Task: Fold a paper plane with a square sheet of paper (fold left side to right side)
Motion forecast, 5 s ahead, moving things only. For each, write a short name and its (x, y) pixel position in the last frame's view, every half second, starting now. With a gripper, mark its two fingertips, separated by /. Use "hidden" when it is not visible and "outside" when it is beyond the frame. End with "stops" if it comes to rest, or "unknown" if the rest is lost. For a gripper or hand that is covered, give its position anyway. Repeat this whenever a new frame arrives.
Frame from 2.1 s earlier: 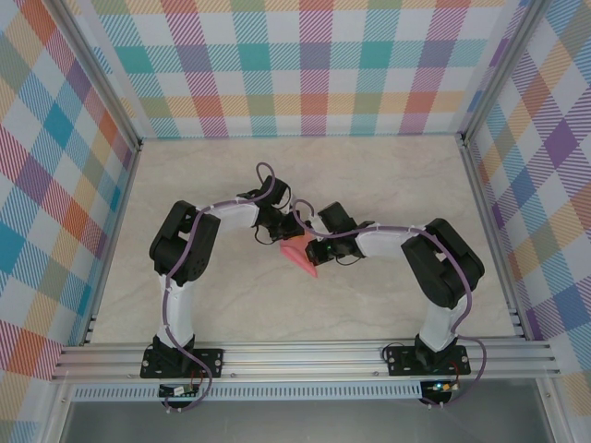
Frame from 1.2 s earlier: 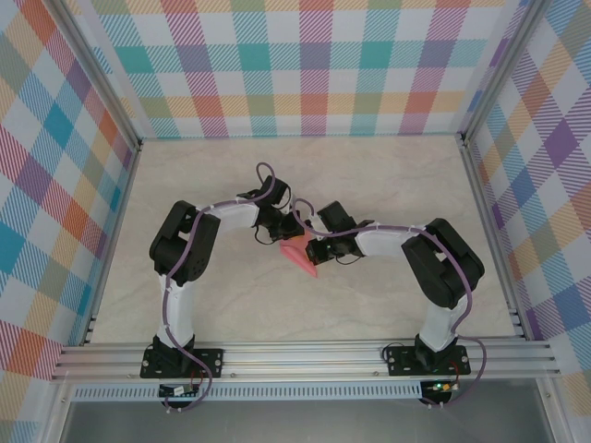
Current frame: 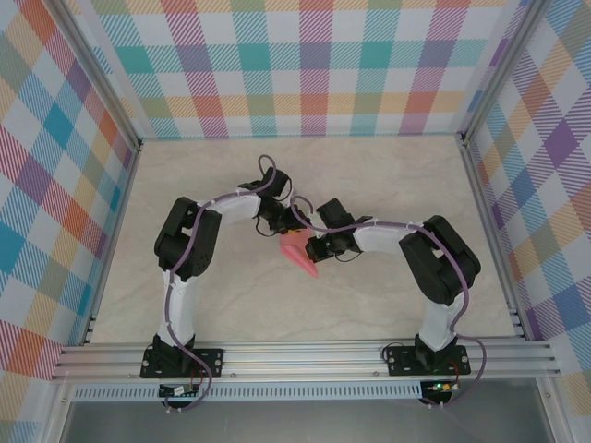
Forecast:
robot's left gripper: (299, 230)/(304, 228) (283, 223)/(285, 222) (300, 246)/(301, 245) (298, 256)/(298, 255) stops
robot's right gripper: (309, 254)/(309, 254) (309, 254)/(309, 254) (309, 254)/(309, 254) (309, 254)/(309, 254) (306, 250)/(313, 248) (303, 266)/(308, 265) (303, 274)/(308, 274) (305, 276)/(309, 276) (307, 270)/(309, 270) (309, 273)/(310, 273) (311, 274)/(311, 274)

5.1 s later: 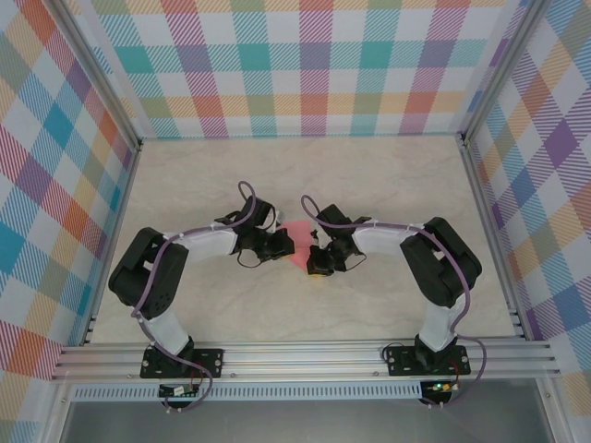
robot's left gripper: (294, 253)/(295, 253) (304, 266)/(304, 266) (305, 268)/(305, 268) (301, 266)/(301, 266) (277, 250)/(277, 250) (292, 254)/(292, 254) (301, 257)/(301, 257) (297, 257)/(297, 257) (289, 250)/(289, 250) (276, 245)/(276, 245) (284, 244)/(284, 244)

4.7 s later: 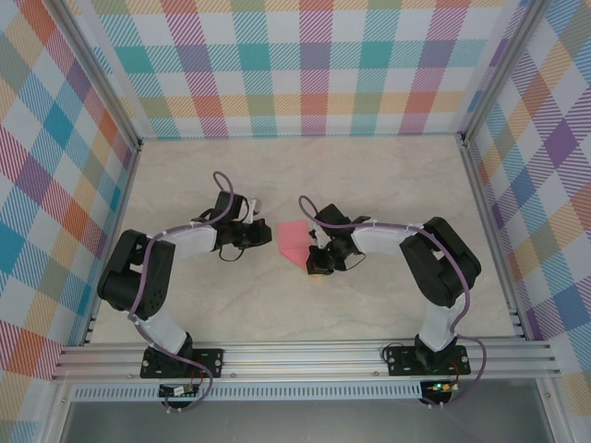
robot's left gripper: (272, 237)/(272, 237) (289, 252)/(289, 252) (288, 254)/(288, 254) (288, 253)/(288, 253) (288, 252)/(288, 252) (288, 252)/(288, 252) (288, 251)/(288, 251) (288, 251)/(288, 251) (281, 231)/(291, 229) (277, 244)/(289, 239) (280, 247)/(292, 240)
robot's right gripper: (311, 274)/(311, 274) (311, 274)/(311, 274) (311, 273)/(311, 273) (299, 261)/(299, 261) (293, 264)/(293, 264) (295, 262)/(295, 262) (304, 270)/(304, 270) (319, 281)/(319, 281) (308, 254)/(325, 252) (308, 245)/(321, 243) (311, 245)/(323, 243)

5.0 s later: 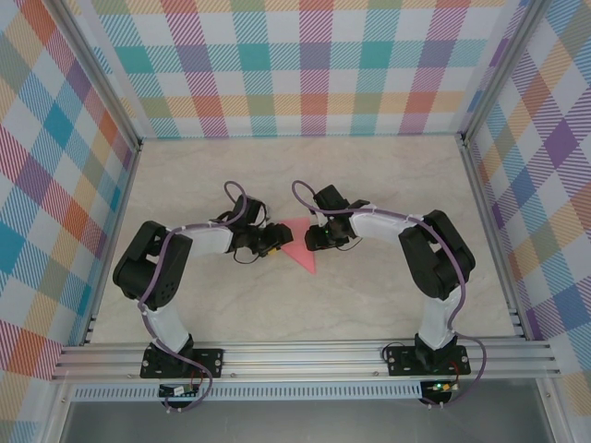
robot's left gripper: (280, 247)/(292, 240) (285, 244)/(290, 241) (287, 240)/(290, 238) (288, 238)/(292, 236) (288, 233)/(292, 230) (288, 233)/(293, 229) (285, 235)/(292, 230) (270, 226)/(283, 216) (272, 242)/(281, 235) (288, 248)/(296, 244) (293, 248)/(300, 243)
robot's right gripper: (311, 245)/(323, 243) (311, 244)/(324, 242) (312, 242)/(328, 236) (298, 262)/(310, 255) (299, 258)/(309, 252) (301, 259)/(309, 254) (303, 258)/(307, 256) (301, 262)/(304, 261) stops

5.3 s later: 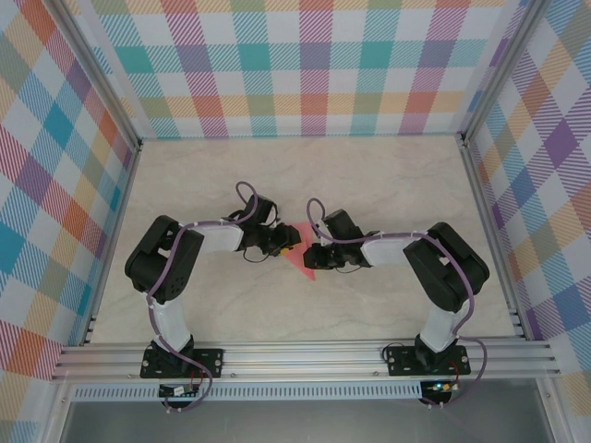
robot's left gripper: (293, 247)/(301, 243) (293, 247)/(300, 243) (292, 247)/(300, 243) (293, 247)/(300, 243) (293, 247)/(300, 243) (293, 247)/(300, 243) (293, 247)/(300, 243) (298, 236)/(301, 233) (305, 236)/(308, 234) (302, 240)/(304, 239) (302, 240)/(303, 239)
robot's right gripper: (305, 262)/(308, 262) (304, 261)/(309, 262) (311, 238)/(317, 239) (303, 238)/(308, 241) (303, 241)/(304, 242) (309, 244)/(310, 244) (310, 244)/(311, 245) (311, 245)/(311, 245) (311, 245)/(311, 245) (311, 244)/(312, 245) (310, 229)/(315, 230)

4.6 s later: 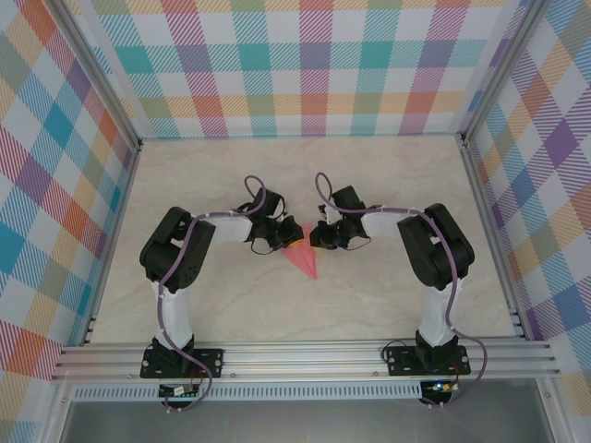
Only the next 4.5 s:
robot's right gripper: (311, 244)/(312, 244) (309, 228)/(315, 229) (301, 262)/(306, 263) (303, 266)/(309, 267) (305, 269)/(310, 269) (309, 272)/(313, 272) (311, 271)/(314, 271) (301, 269)/(304, 270) (303, 272)/(307, 273) (306, 274)/(309, 274)

